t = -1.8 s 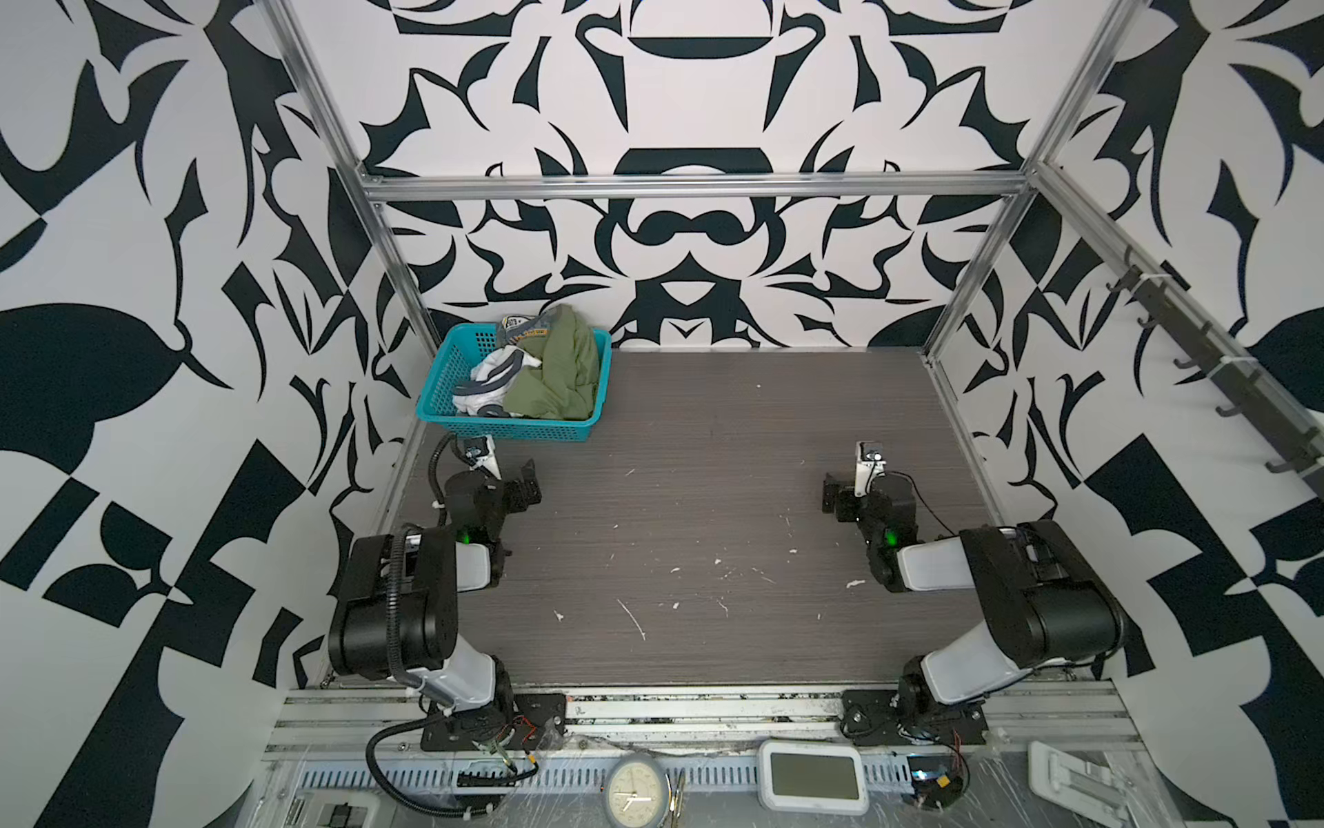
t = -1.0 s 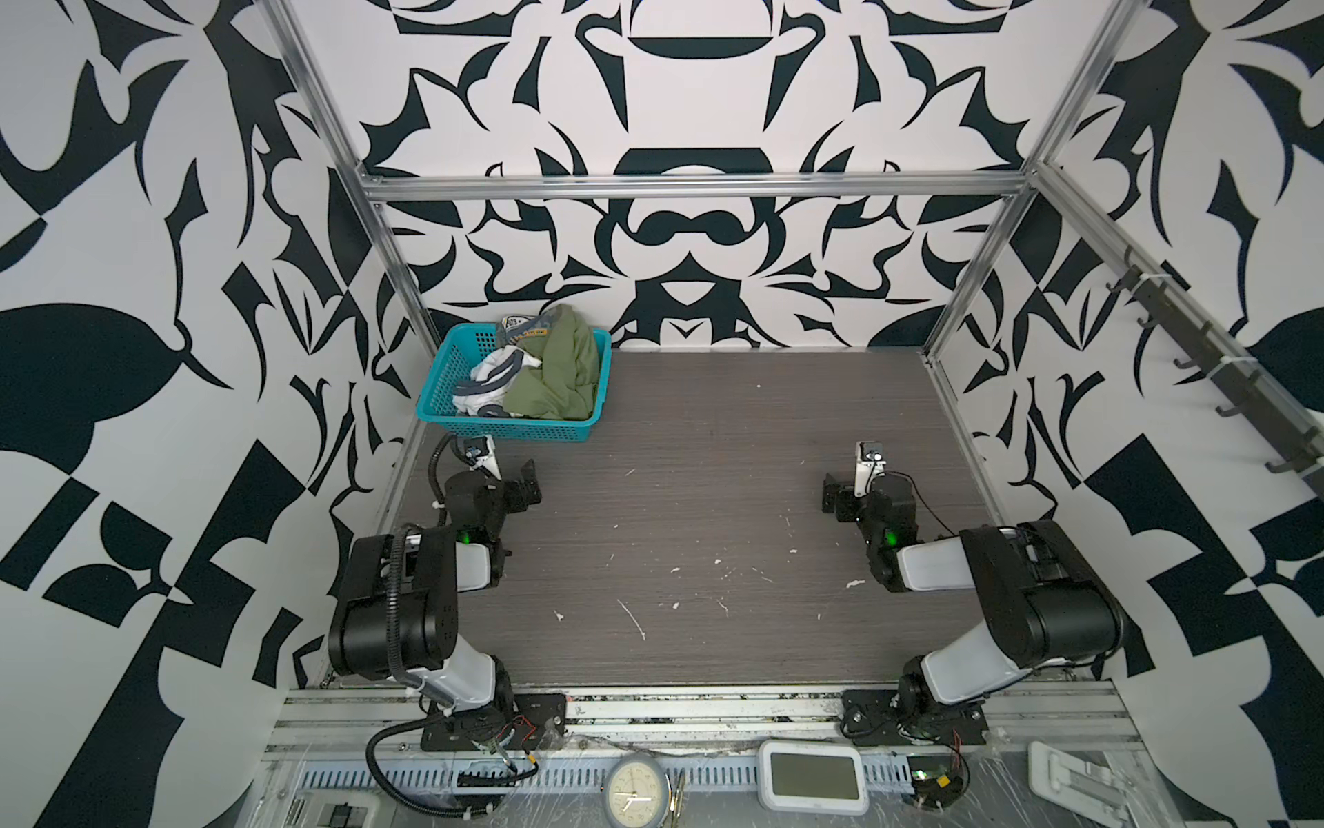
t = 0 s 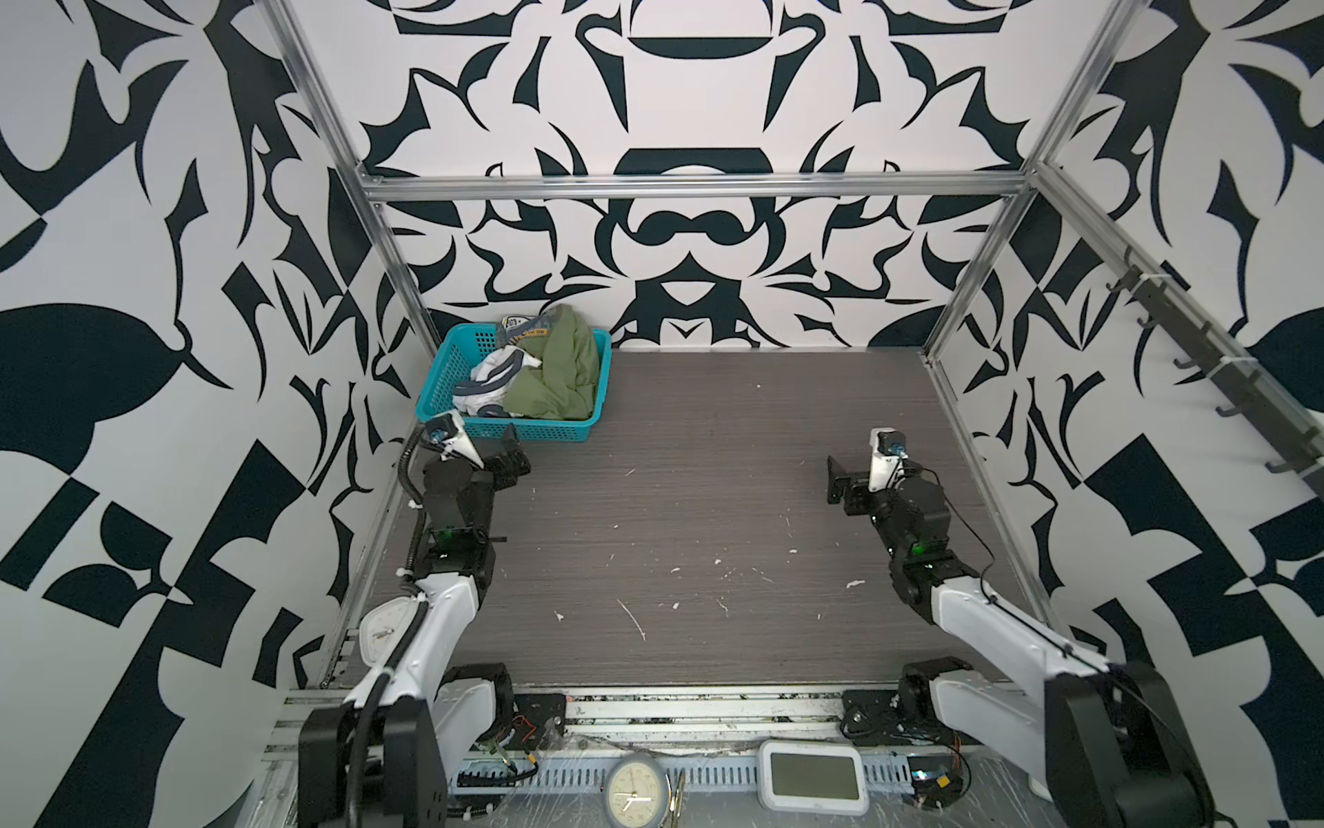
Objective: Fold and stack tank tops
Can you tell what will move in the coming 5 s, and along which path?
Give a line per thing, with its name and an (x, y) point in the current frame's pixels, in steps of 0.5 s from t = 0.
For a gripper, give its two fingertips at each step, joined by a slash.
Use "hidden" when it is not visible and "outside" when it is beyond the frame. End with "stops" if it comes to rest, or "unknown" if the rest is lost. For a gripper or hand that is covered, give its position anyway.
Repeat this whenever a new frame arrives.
green tank top: (552, 364) (552, 364) (552, 364) (552, 364) (552, 364) (549, 362) (539, 342) (531, 288) (617, 331) (732, 433) (717, 474)
robot's left gripper: (458, 443)/(511, 426) (452, 459)/(493, 422) (494, 426)/(535, 393) (511, 401)/(544, 383) (531, 393)/(533, 391) (524, 348)/(526, 348) (514, 297)/(515, 297) (498, 196)/(500, 195) (636, 140)/(638, 140) (669, 338)/(670, 339) (602, 485)/(603, 485)
robot's right gripper: (831, 458)/(884, 454) (873, 441)/(921, 455) (830, 458)/(875, 473) (824, 464)/(868, 478) (823, 465)/(866, 479) (823, 472)/(865, 488) (823, 473)/(866, 489) (824, 474)/(867, 490) (829, 473)/(872, 490) (836, 465)/(880, 481) (813, 505)/(852, 517)

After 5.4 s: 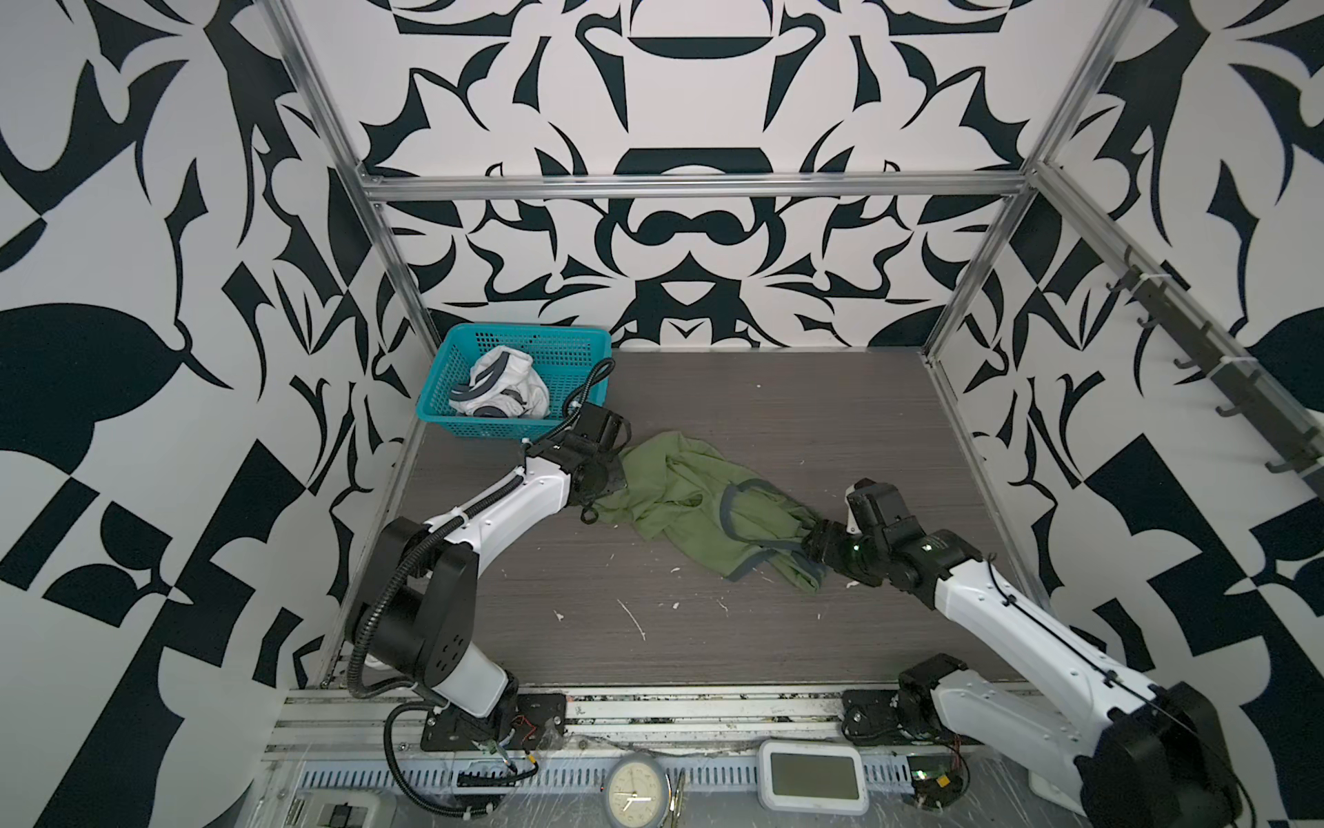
green tank top: (705, 507) (705, 509) (703, 509) (699, 509) (703, 504) (714, 491) (716, 501) (720, 501) (745, 505) (729, 507) (713, 510)
robot's left gripper: (602, 480)/(603, 480) (600, 486)/(601, 486) (590, 496)/(591, 495) (583, 496)/(584, 495) (580, 487)/(581, 487) (580, 473)/(582, 473) (569, 519)/(614, 507) (604, 544)/(645, 540) (620, 485)/(621, 485) (592, 452)/(594, 452) (562, 473)/(607, 463)
robot's right gripper: (803, 544)/(837, 558) (806, 549)/(830, 570) (785, 512)/(808, 526) (807, 503)/(832, 520) (832, 495)/(833, 495) (889, 447)/(891, 447) (870, 487)/(871, 488) (872, 482)/(874, 482) (897, 475)/(899, 475) (909, 458)/(911, 458) (846, 461)/(885, 470)

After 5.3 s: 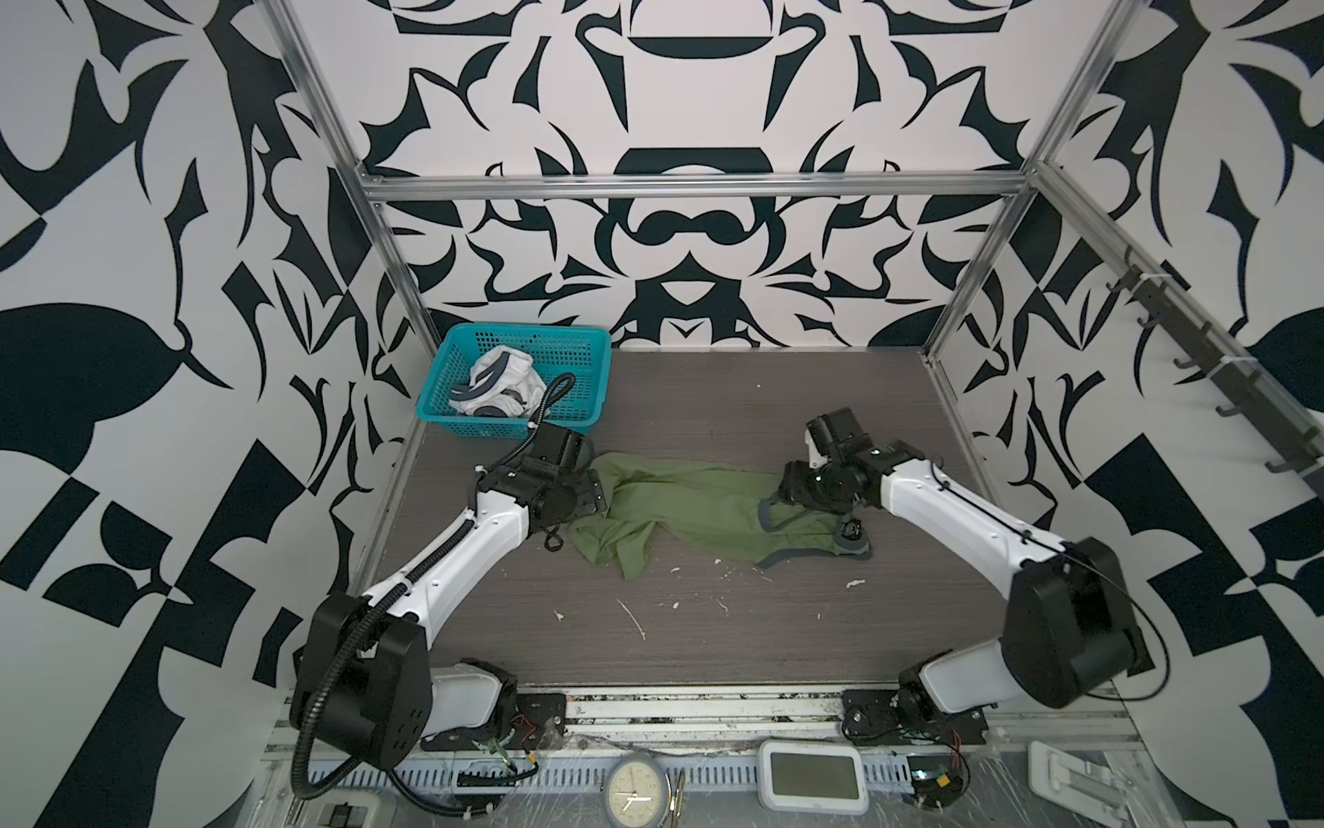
robot's left gripper: (554, 509)/(597, 495) (559, 504)/(600, 489) (566, 509)/(606, 494) (595, 520)/(625, 510) (615, 503)/(627, 499) (574, 453)/(575, 453) (557, 493)/(557, 493) (560, 504)/(561, 503) (560, 502)/(561, 502) (559, 496)/(560, 495) (543, 426)/(544, 425)
robot's right gripper: (781, 491)/(810, 498) (751, 503)/(768, 510) (771, 495)/(773, 496) (781, 491)/(783, 491) (783, 492)/(785, 493) (802, 480)/(804, 480) (798, 500)/(800, 500) (789, 500)/(805, 506) (784, 519)/(800, 527) (787, 506)/(788, 506) (837, 431)/(838, 431)

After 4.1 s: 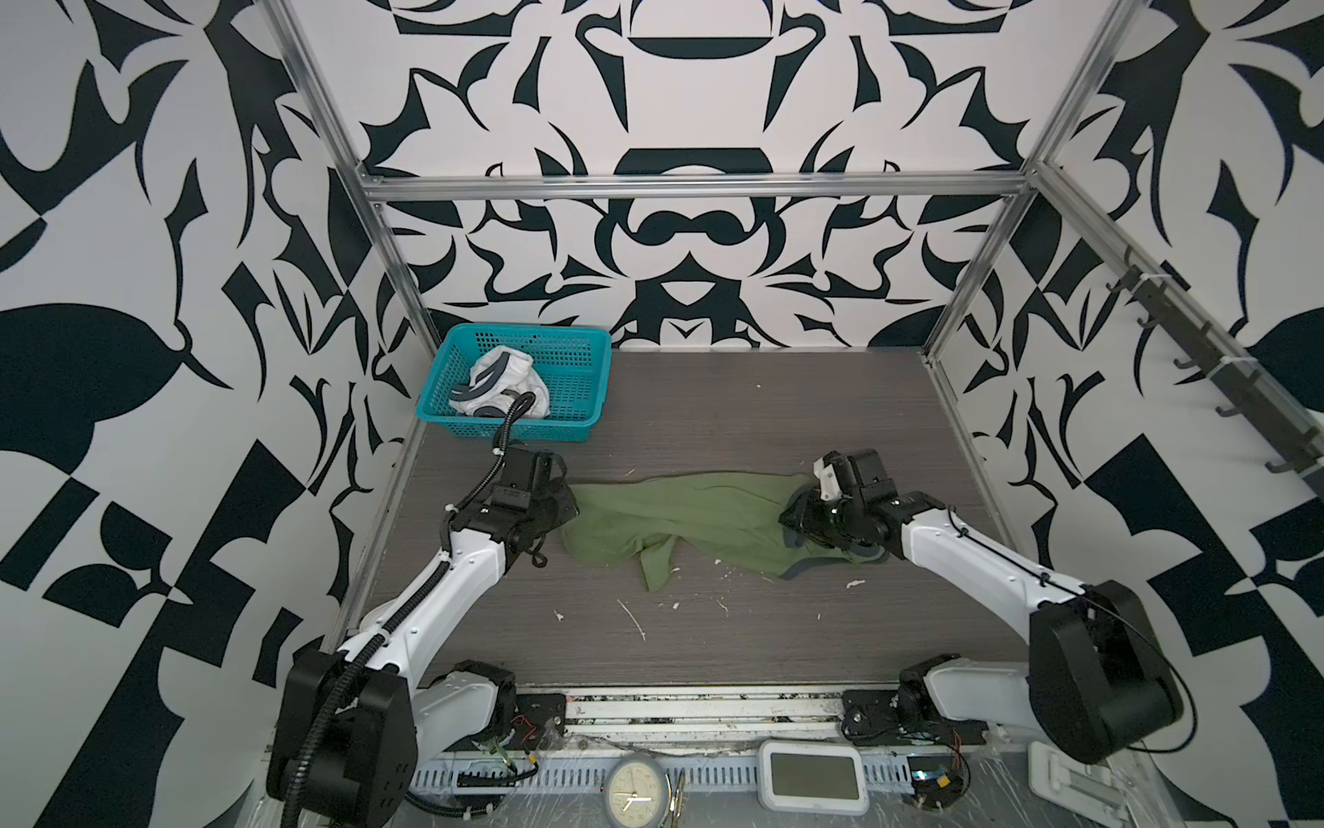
green tank top: (708, 520) (693, 521) (679, 523) stops
robot's left gripper: (560, 502)/(561, 501) (555, 478)/(556, 477) (546, 460)/(547, 459) (498, 497)/(499, 497) (496, 500)/(497, 499) (500, 503)/(501, 503) (501, 503)/(502, 502) (491, 488)/(492, 488) (495, 502)/(496, 501) stops
robot's right gripper: (780, 519)/(793, 526) (797, 484)/(798, 484) (824, 462)/(825, 462) (793, 511)/(819, 515) (824, 501)/(844, 508) (816, 493)/(829, 498) (811, 493)/(815, 494) (850, 466)/(852, 467) (843, 516)/(852, 517) (837, 502)/(856, 507) (834, 502)/(852, 508)

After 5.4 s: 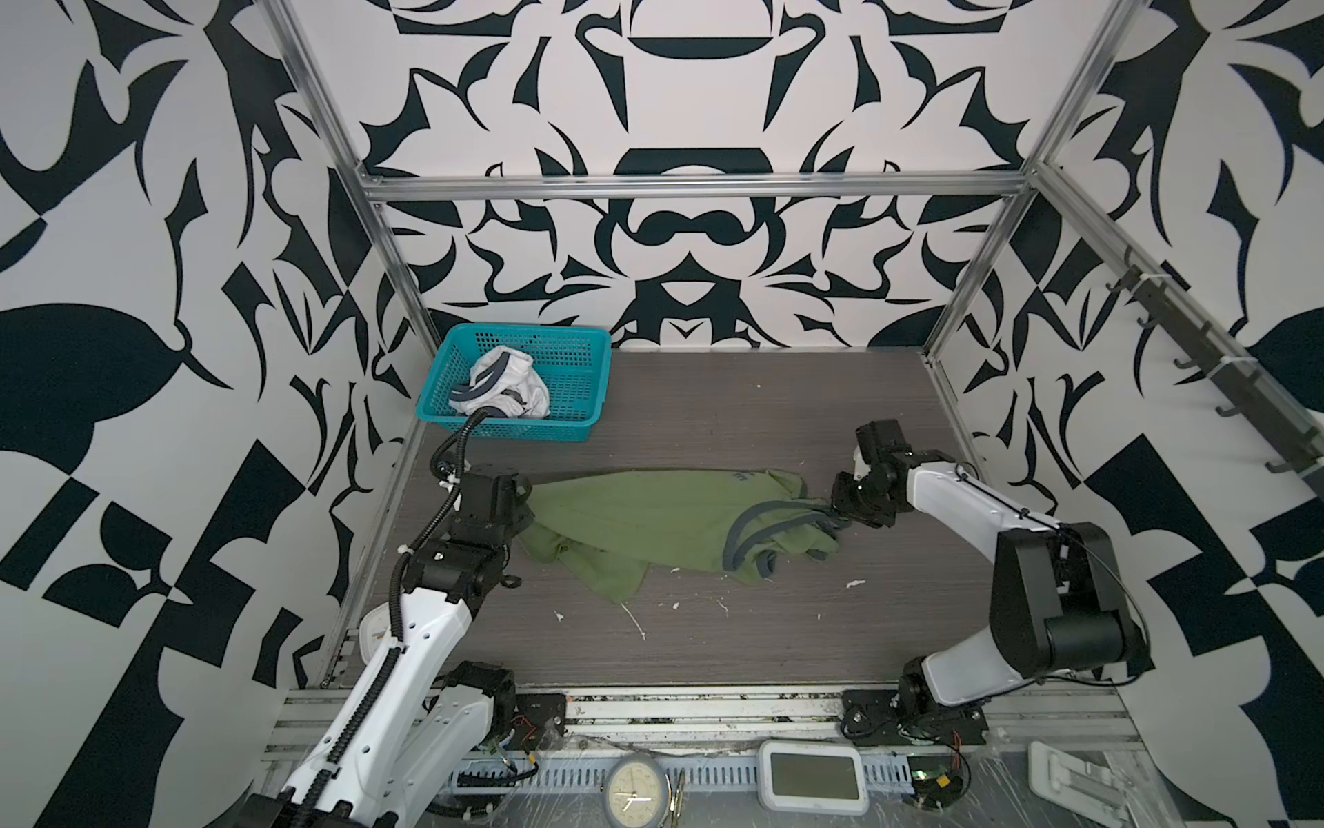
green tank top: (672, 522) (672, 522) (672, 522) (672, 522) (676, 518) (692, 500) (728, 485) (801, 497) (759, 561) (733, 572) (730, 571)
robot's left gripper: (496, 503)/(497, 502) (496, 503)/(498, 502) (499, 504)/(500, 503) (499, 503)/(501, 503) (499, 503)/(500, 502) (492, 465)/(494, 464) (494, 389)/(495, 388) (423, 394)/(425, 394) (550, 378)/(551, 377) (594, 447)/(595, 446) (595, 437)/(596, 436)
robot's right gripper: (831, 508)/(850, 514) (855, 508)/(874, 517) (848, 516)/(863, 523) (848, 523)/(850, 524) (844, 526)/(847, 527) (916, 454)/(916, 454) (1008, 404)/(1008, 405) (1228, 413)/(1229, 413) (1004, 400)/(1004, 400) (894, 458)/(932, 472) (777, 502)/(805, 509)

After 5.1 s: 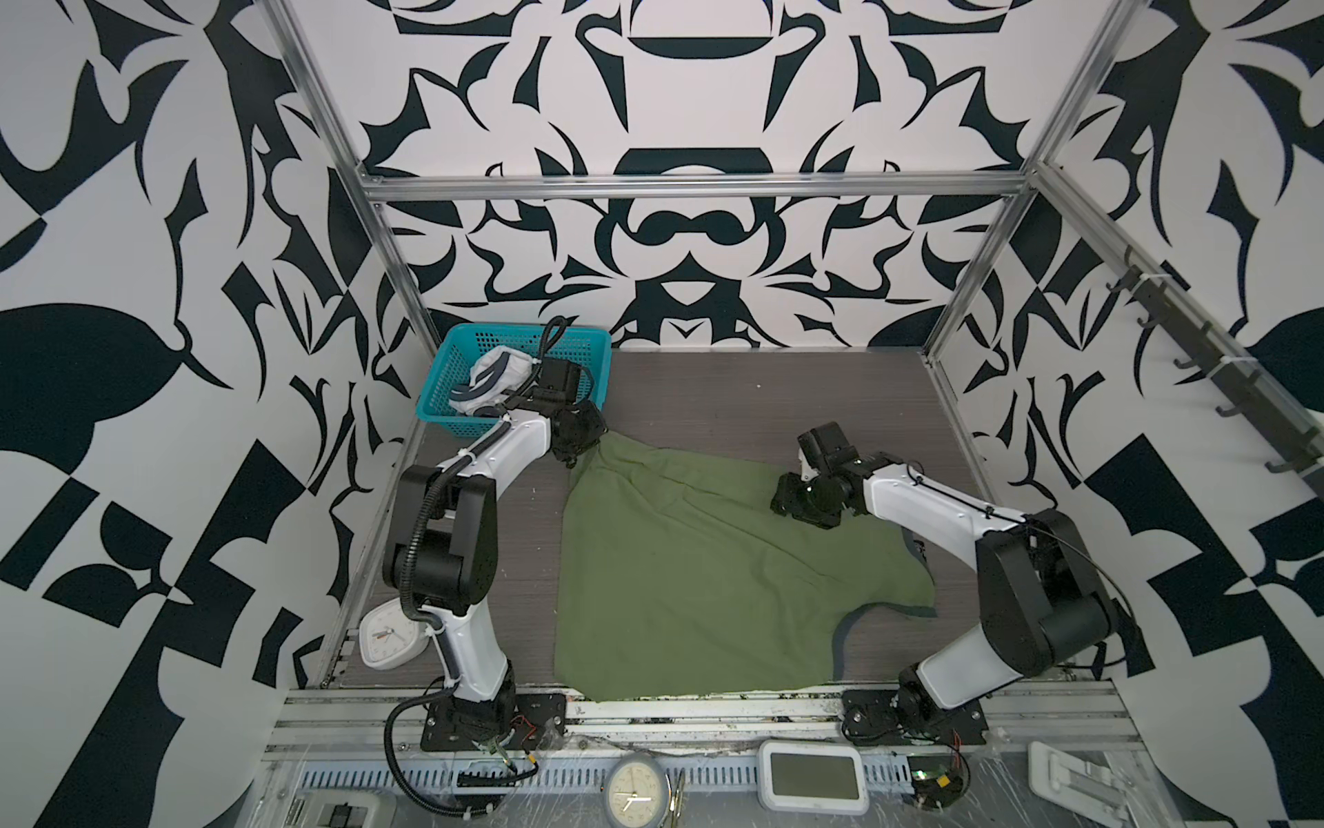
green tank top: (730, 571) (730, 571) (732, 567) (732, 555) (732, 555) (732, 555) (736, 548) stops
robot's left gripper: (596, 436)/(596, 436) (597, 434)/(597, 434) (596, 435)/(597, 434) (593, 434)/(594, 433) (590, 429)/(621, 415) (603, 452)/(637, 439) (620, 471)/(653, 458) (618, 415)/(654, 405) (597, 405)/(632, 395) (618, 417)/(656, 410) (625, 451)/(660, 443)
robot's right gripper: (773, 505)/(800, 513) (771, 505)/(778, 507) (783, 470)/(784, 470) (798, 445)/(800, 446) (796, 434)/(813, 438) (781, 453)/(807, 459) (784, 464)/(808, 471) (786, 450)/(810, 458) (787, 450)/(811, 458) (792, 446)/(821, 454) (786, 475)/(815, 481)

